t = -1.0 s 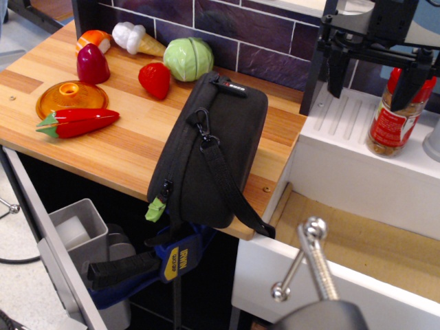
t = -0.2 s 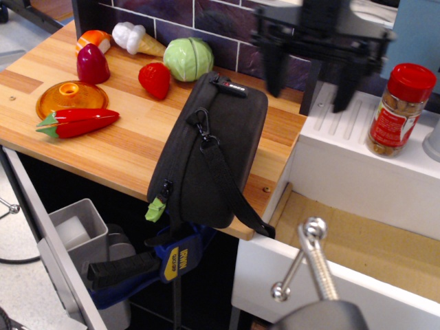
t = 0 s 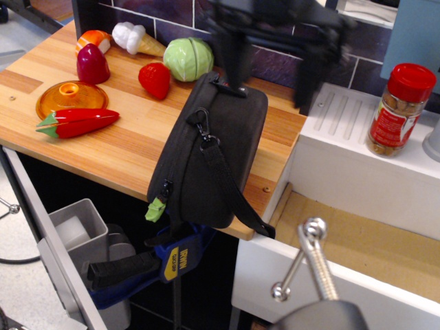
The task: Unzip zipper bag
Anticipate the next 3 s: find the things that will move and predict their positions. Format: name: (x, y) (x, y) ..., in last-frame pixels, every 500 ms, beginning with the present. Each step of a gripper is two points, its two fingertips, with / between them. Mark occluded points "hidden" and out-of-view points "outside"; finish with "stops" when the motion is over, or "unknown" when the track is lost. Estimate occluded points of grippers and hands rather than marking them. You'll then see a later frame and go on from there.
black robot gripper: (234, 89)/(300, 107) (127, 138)/(176, 167) (113, 192)/(157, 224) (124, 208)/(164, 234) (136, 225)/(172, 245) (156, 218)/(173, 228) (178, 183)/(192, 188)

